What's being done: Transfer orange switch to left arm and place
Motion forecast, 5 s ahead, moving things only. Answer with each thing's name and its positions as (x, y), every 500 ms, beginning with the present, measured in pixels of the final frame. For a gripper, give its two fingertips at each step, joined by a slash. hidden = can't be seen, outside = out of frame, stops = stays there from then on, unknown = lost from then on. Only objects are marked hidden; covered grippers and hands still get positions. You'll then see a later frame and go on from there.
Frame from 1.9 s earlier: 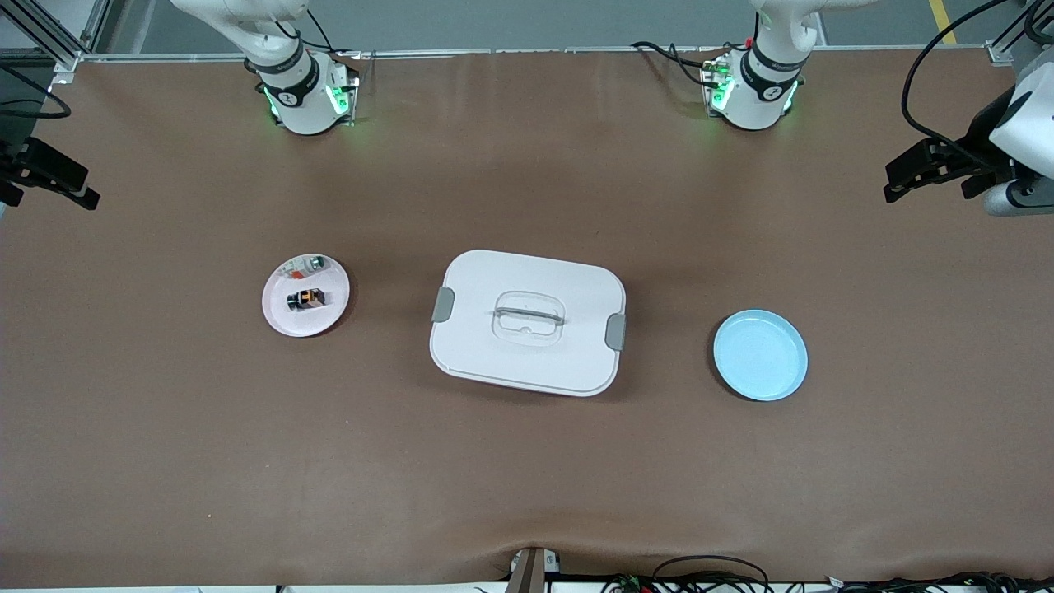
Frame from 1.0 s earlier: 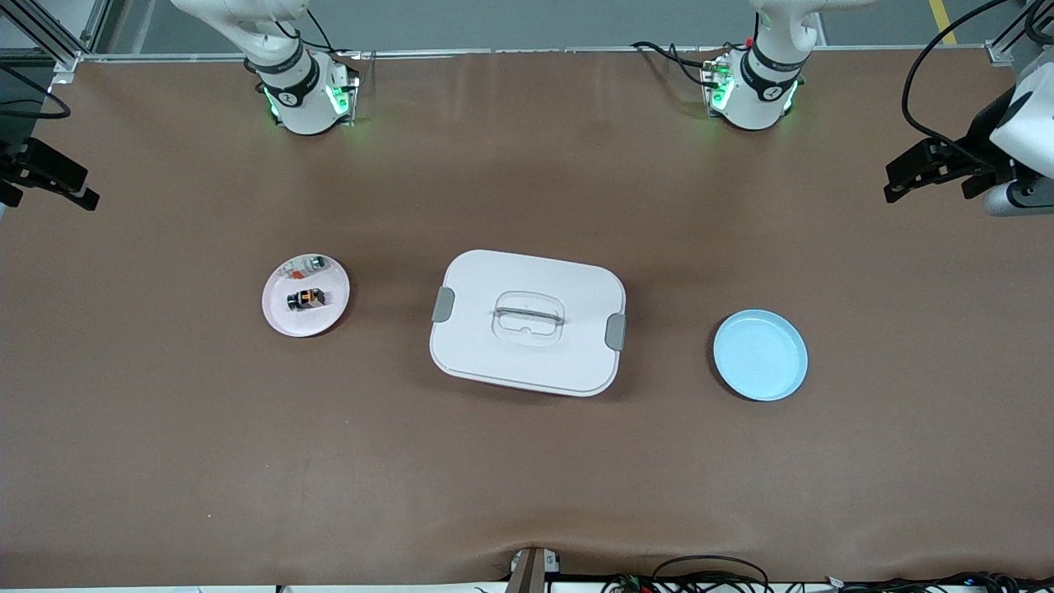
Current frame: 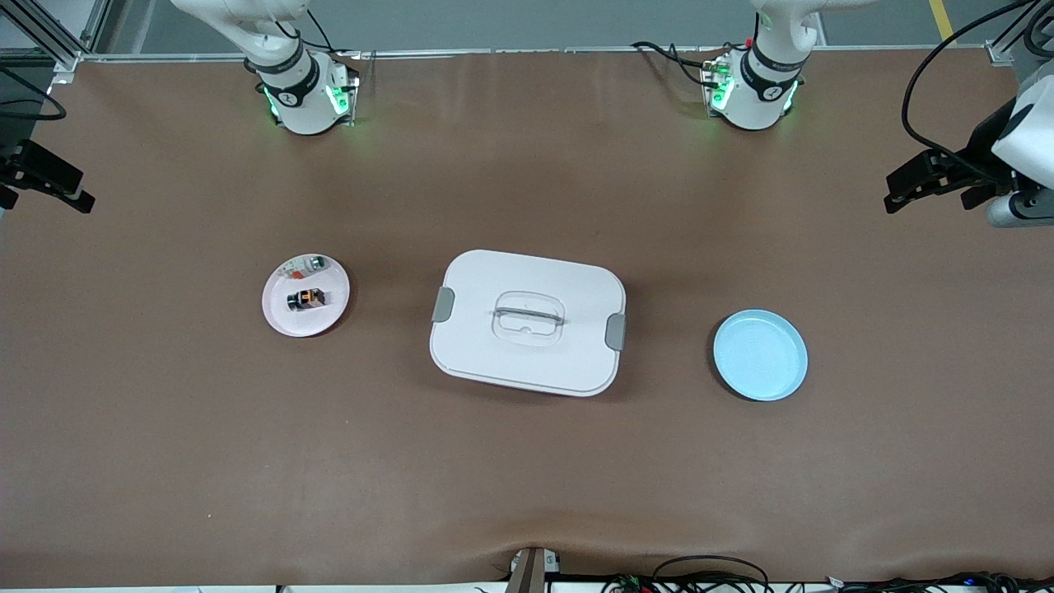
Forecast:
robot's left gripper: (891, 207)/(961, 203) (888, 219)/(958, 215) (885, 224)/(954, 220) (887, 224)/(955, 221) (888, 224)/(957, 221) (882, 233)/(949, 229) (870, 246)/(936, 243) stops
robot's right gripper: (17, 203)/(89, 207) (16, 204)/(88, 208) (32, 207)/(103, 207) (135, 251)/(190, 247) (200, 278)/(247, 271) (245, 291)/(290, 280) (267, 300)/(308, 289) (275, 299)/(315, 289) (290, 301)/(330, 292) (293, 301)/(330, 293) (288, 301)/(318, 296)

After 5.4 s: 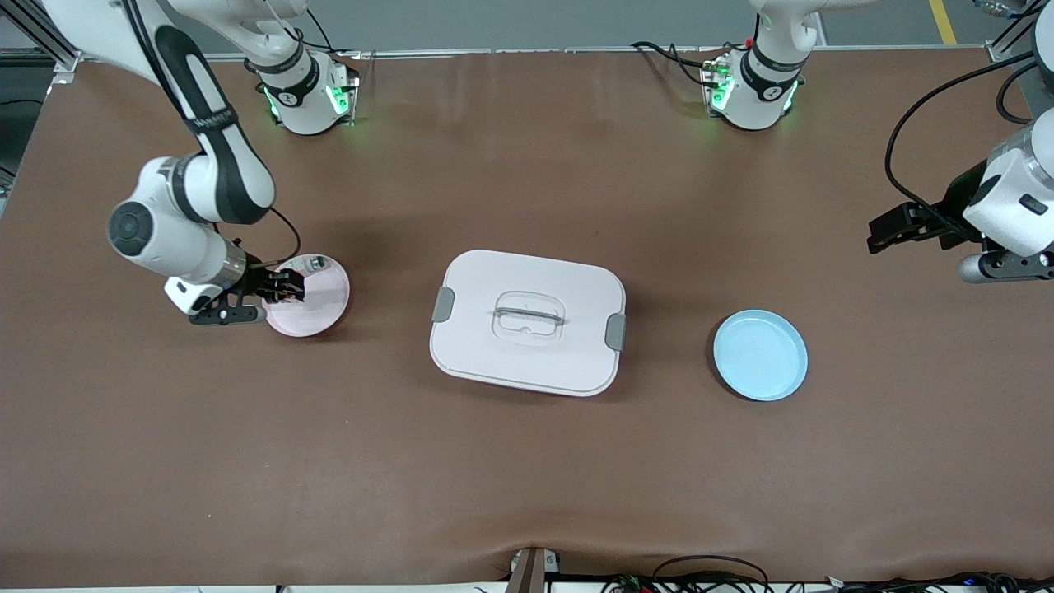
orange and black switch: (287, 285) (351, 272) (416, 259) (480, 263) (545, 279) (595, 273) (622, 258) (635, 257) (642, 263) stops
robot's left gripper: (874, 247)/(939, 243) (860, 243)/(926, 242) (848, 232)/(916, 233) (776, 193)/(841, 205) (733, 188)/(787, 220) (691, 209)/(733, 244) (685, 233)/(722, 264) (659, 236)/(694, 264) (638, 250)/(672, 276) (621, 251)/(656, 274) (626, 258)/(645, 271)
robot's right gripper: (269, 294)/(299, 291) (291, 267)/(323, 275) (387, 243)/(416, 262) (491, 242)/(508, 276) (560, 260)/(562, 302) (606, 243)/(604, 288) (631, 231)/(626, 277) (647, 227)/(641, 273) (652, 233)/(644, 279) (660, 235)/(651, 282) (661, 235)/(652, 282)

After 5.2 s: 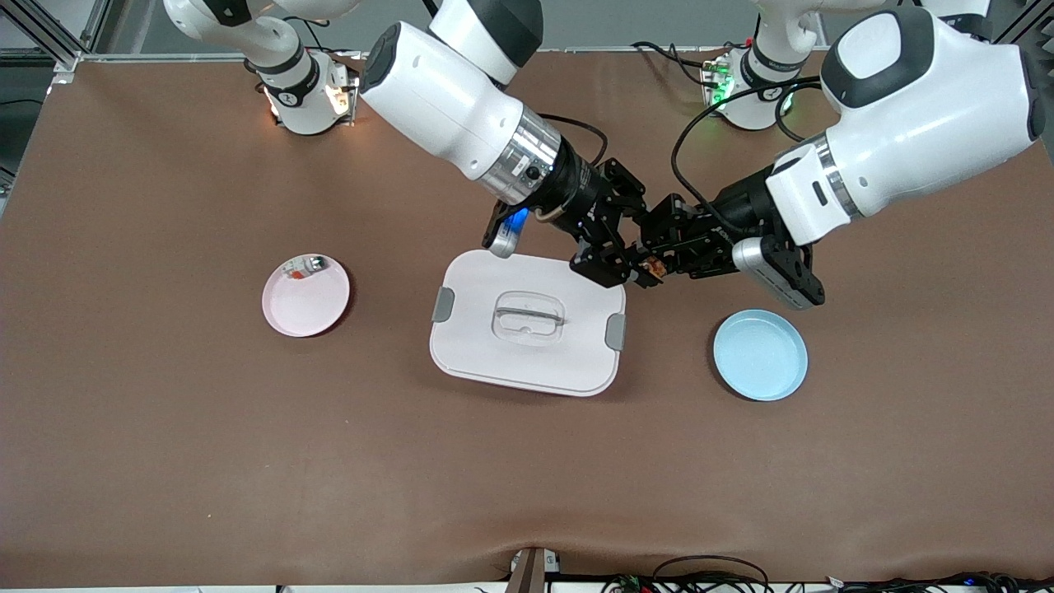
orange and black switch: (649, 267) (670, 282) (706, 297) (755, 314) hidden hidden hidden (767, 349) stops
robot's left gripper: (627, 258)/(646, 272) (643, 268)/(663, 281) (687, 292)/(709, 306) (762, 310)/(783, 326) (784, 310)/(800, 328) (779, 324)/(791, 343) (764, 328)/(773, 346) (755, 339)/(762, 357) (760, 345)/(767, 366) (768, 341)/(797, 380) (796, 326)/(846, 349)
robot's right gripper: (661, 235)/(653, 282) (655, 229)/(643, 291) (593, 234)/(608, 288) (466, 241)/(507, 278) (314, 275)/(368, 289) (134, 292)/(192, 291) (91, 278)/(152, 277) (57, 269)/(123, 271) (35, 254)/(105, 256) stops

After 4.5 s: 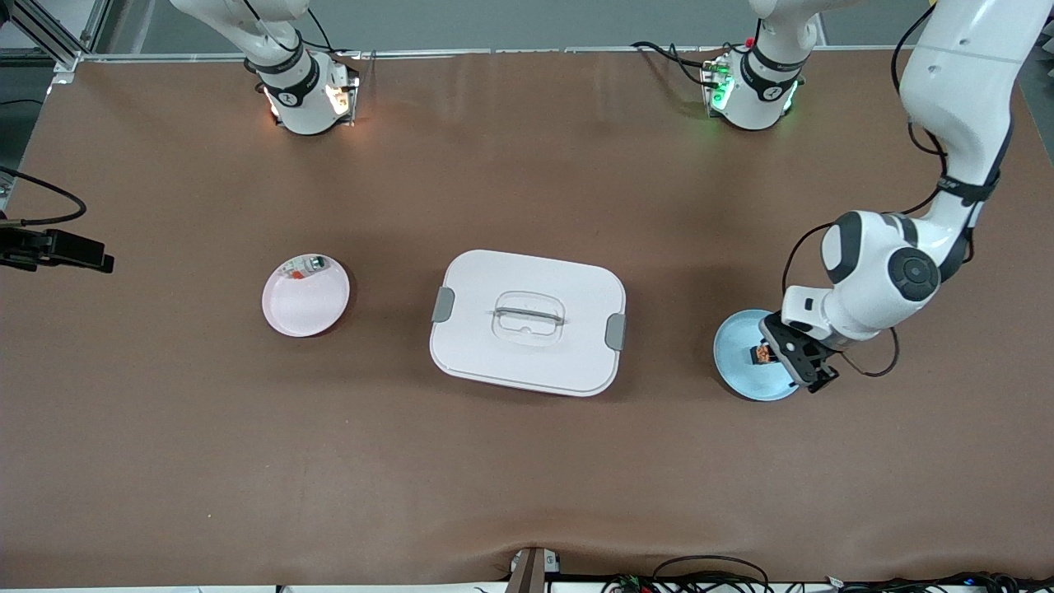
robot's left gripper: (766, 342)/(793, 382) (793, 327)/(842, 352) (831, 307)/(891, 313) (876, 261)/(944, 255) (898, 250)/(968, 241) (892, 214)/(960, 207) (887, 198)/(955, 191) stops
robot's right gripper: (39, 263)/(109, 265) (37, 257)/(108, 258) (45, 242)/(112, 243) (40, 235)/(107, 236) (35, 237)/(103, 238) stops

